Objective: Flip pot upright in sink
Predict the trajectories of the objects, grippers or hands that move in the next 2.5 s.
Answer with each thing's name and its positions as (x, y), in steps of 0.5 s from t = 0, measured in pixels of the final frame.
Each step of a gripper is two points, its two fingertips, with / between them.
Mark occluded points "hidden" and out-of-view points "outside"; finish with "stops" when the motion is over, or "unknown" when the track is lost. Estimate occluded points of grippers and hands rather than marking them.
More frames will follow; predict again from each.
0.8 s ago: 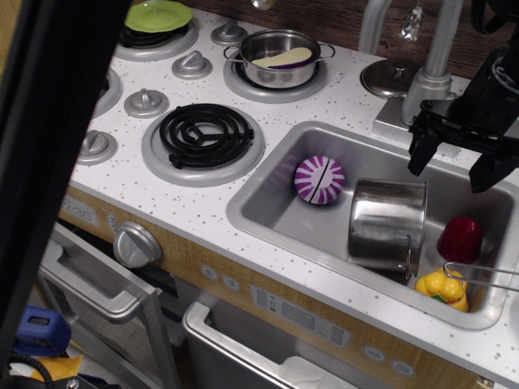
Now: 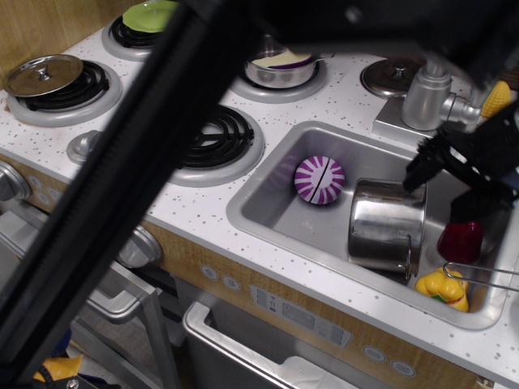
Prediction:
tall steel pot: (387, 226) (387, 226) (381, 226) (391, 225) (392, 224) (372, 226)
black robot gripper: (407, 189)/(454, 220) (398, 202)/(437, 236) (373, 200)/(411, 226) (354, 203)/(386, 222) (343, 208)/(368, 218) (320, 211)/(344, 219)

